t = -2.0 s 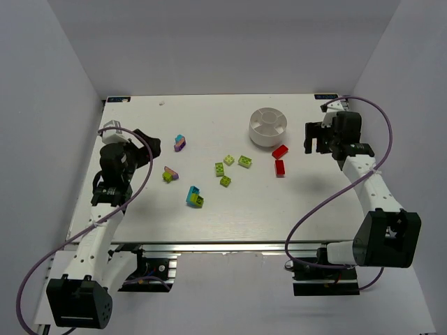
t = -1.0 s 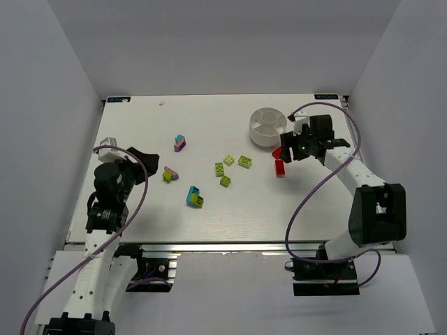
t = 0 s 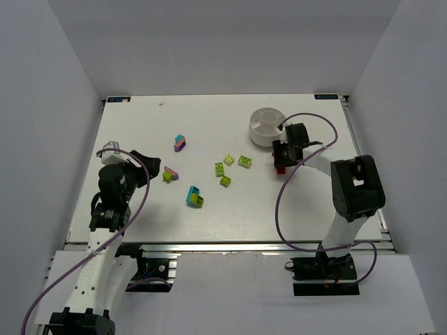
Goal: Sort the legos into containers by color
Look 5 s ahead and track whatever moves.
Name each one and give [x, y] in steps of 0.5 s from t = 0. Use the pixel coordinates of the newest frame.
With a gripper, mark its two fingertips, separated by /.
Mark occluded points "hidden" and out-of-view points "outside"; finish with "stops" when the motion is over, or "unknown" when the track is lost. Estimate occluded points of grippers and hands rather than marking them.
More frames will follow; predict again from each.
red lego brick: [280, 167] [283, 146] [286, 125] [288, 109] [287, 114] [284, 119] [282, 123] [281, 128] stops
robot's left gripper: [146, 166]/[158, 159] [146, 163]/[158, 155] [148, 159]/[161, 152] [149, 159]/[161, 151] [150, 158]/[162, 150] [150, 157]/[161, 150] [150, 157]/[161, 150] [149, 157]/[161, 149] [150, 160]/[161, 152] [151, 162]/[163, 155] [153, 163]/[163, 155]
robot's right gripper: [276, 165]/[286, 163] [276, 161]/[282, 159] [279, 123]/[283, 120] [286, 99]/[292, 100] [286, 106]/[291, 108] [282, 113]/[288, 115] [280, 114]/[287, 117] [279, 112]/[288, 115] [279, 130]/[288, 120] [280, 157]/[286, 143] [287, 167]/[282, 147]

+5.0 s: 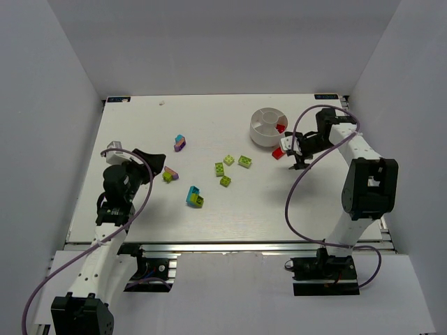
red lego brick: [280, 151] [280, 151] [280, 151] hidden hidden hidden hidden [274, 136] [284, 110] [284, 111] [285, 115]
robot's right gripper: [289, 168]/[283, 148] [294, 172]/[286, 155] [292, 166]/[283, 151] [281, 164]/[271, 151] [283, 163]/[274, 152] [282, 162]/[276, 154] [279, 163]/[274, 157] [273, 133]/[276, 126] [283, 100]/[289, 101] [286, 102]/[290, 104] [283, 106]/[287, 108]

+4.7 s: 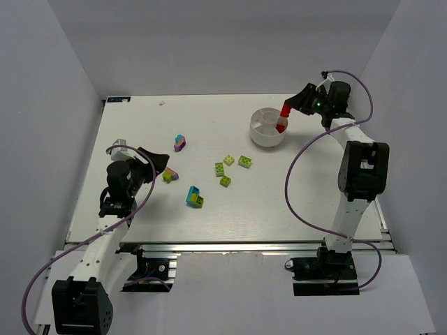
red lego brick: [286, 110] [284, 118] [283, 123] [283, 123] [283, 123] hidden hidden hidden hidden [283, 123] hidden
small teal lego brick: [180, 138] [180, 138] [180, 138] [180, 138] hidden hidden hidden hidden hidden hidden [212, 143]
purple and tan lego piece: [180, 144] [180, 144] [180, 144] [180, 144] hidden hidden hidden [180, 144] [181, 147] [192, 146] [214, 150]
robot's left gripper: [157, 163]/[167, 156] [157, 163]/[167, 156] [157, 163]/[167, 156] [154, 153]/[163, 147] [170, 163]/[184, 157] [173, 166]/[186, 161] [167, 154]/[183, 150] [169, 148]/[184, 150] [172, 145]/[182, 147] [176, 146]/[181, 146] [188, 151]/[192, 152]
robot's right gripper: [286, 101]/[291, 103] [282, 108]/[286, 109] [281, 111]/[287, 112] [287, 112]/[297, 111] [301, 105]/[304, 100] [267, 160]/[270, 150] [266, 156]/[271, 146] [266, 155]/[271, 145] [266, 156]/[271, 146] [266, 153]/[271, 143] [254, 149]/[258, 143]

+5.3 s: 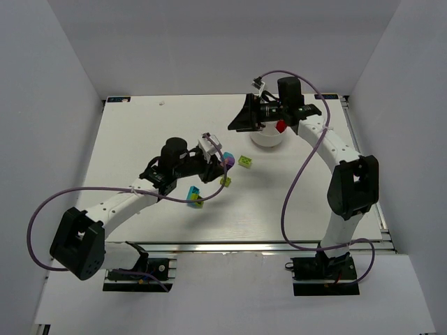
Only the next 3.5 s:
small teal lego brick: [228, 156] [224, 155] hidden hidden [235, 131] [264, 105] [276, 94] [275, 103]
robot's left gripper: [223, 164]/[226, 169] [222, 161]/[225, 166] [222, 163]/[225, 168] [223, 164]/[226, 169] [224, 154]/[227, 159] [222, 167]/[225, 171] [221, 165]/[224, 169] [220, 163]/[223, 167]
robot's right gripper: [227, 128]/[235, 130] [221, 152]/[231, 153] [222, 155]/[231, 154] [223, 155]/[227, 155] [225, 141]/[228, 142] [266, 97]/[271, 97] [275, 96]/[282, 95] [274, 102]/[280, 102]

